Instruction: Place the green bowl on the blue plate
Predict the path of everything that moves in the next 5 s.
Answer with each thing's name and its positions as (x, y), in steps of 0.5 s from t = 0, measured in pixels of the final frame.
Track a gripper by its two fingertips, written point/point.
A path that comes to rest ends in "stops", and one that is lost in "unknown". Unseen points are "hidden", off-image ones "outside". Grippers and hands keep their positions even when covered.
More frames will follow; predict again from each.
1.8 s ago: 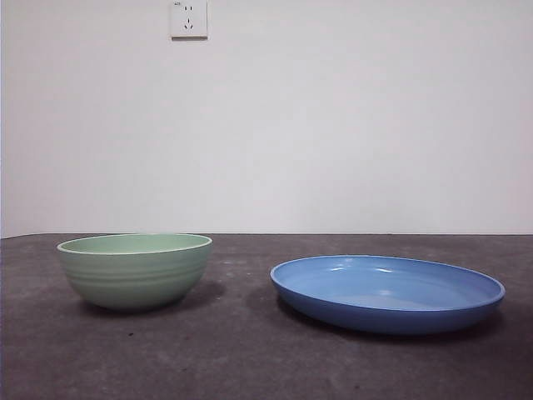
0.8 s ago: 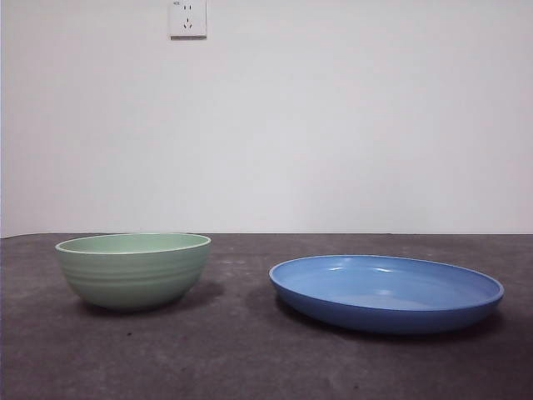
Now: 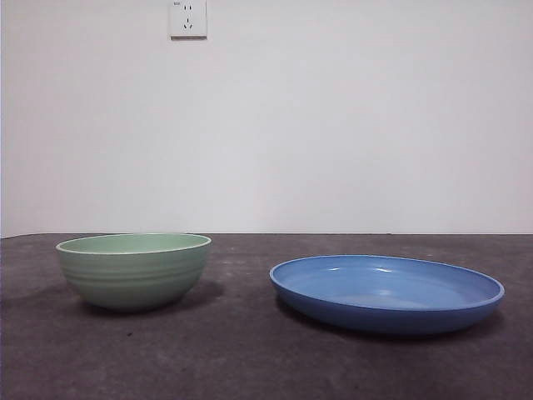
green bowl: (134, 271) (134, 271) (134, 271) (134, 271) (134, 271) (134, 271) (134, 271) (134, 271) (131, 270) (142, 237) (201, 193)
left gripper: outside outside outside (60, 20)/(66, 15) (25, 62)/(74, 28) (14, 143)/(98, 107) (33, 247)/(117, 228) (35, 282)/(113, 268) (60, 272)/(90, 268) (82, 230)/(93, 229) (142, 183)/(152, 181)

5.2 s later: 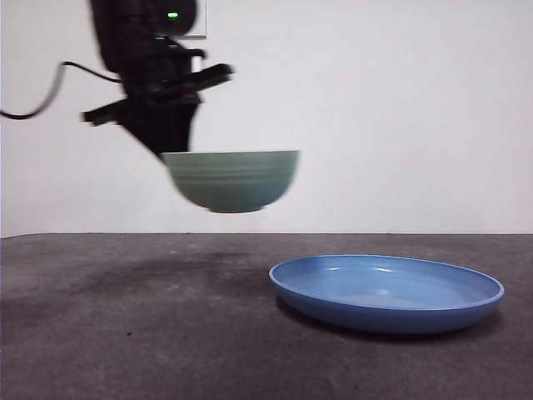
green bowl: (232, 180) (329, 211) (376, 253) (384, 266) stops
left gripper: (173, 169)/(183, 168) (265, 201)/(275, 200) (307, 239)/(316, 238) (314, 254)/(324, 253) (283, 214)/(346, 197) (227, 4)/(300, 0) outside outside outside outside outside

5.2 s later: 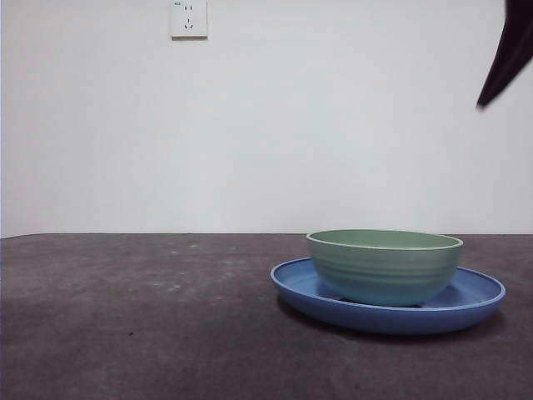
green bowl: (384, 267) (384, 267) (385, 266) (383, 253) (346, 220) (257, 236) (258, 265) stops
blue plate: (387, 294) (387, 294) (388, 294) (385, 279) (347, 243) (253, 264) (256, 292) stops
right gripper: (479, 107)/(531, 138) (465, 205)/(501, 230) (462, 274)/(494, 294) (462, 284)/(474, 285) (425, 243)/(435, 246) (341, 261)/(350, 265) (338, 279)/(359, 285) (381, 129)/(442, 165) outside outside outside

